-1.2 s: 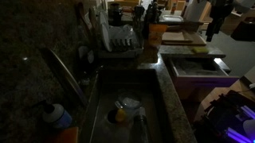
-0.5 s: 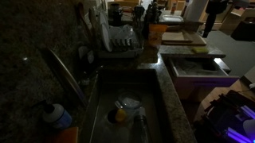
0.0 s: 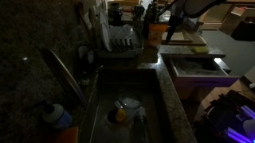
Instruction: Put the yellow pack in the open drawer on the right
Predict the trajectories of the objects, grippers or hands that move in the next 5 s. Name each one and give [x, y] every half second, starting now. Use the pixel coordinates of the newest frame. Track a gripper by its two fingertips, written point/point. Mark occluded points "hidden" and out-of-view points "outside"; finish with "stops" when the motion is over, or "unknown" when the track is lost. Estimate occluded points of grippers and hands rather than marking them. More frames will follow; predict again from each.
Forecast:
orange-yellow snack pack: [157, 35] [157, 35] [157, 35] [157, 35] [157, 35] [157, 35] [157, 35] [157, 35] [158, 35] [158, 34] [163, 32]
gripper: [169, 35]/[167, 42] [169, 29]/[165, 38] [190, 6]/[184, 15] [185, 10]/[181, 18] [176, 17]/[174, 23] [173, 20]/[173, 25] [171, 23]/[172, 27] [166, 28]/[168, 32] [167, 32]/[168, 34] [167, 33]/[167, 34] [167, 31]/[167, 31]

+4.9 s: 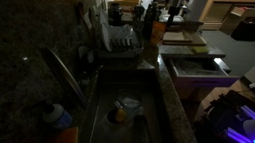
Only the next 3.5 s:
orange-yellow snack pack: [158, 33] [175, 30] [204, 26] [222, 31] [224, 41] [215, 52] [206, 64] [201, 71]
gripper: [166, 31]/[166, 32] [181, 26]/[181, 26] [214, 15]/[214, 15] [236, 19]/[236, 19] [231, 28]/[231, 28] [220, 32]/[220, 32] [216, 33]/[218, 32] [212, 31]/[216, 29]

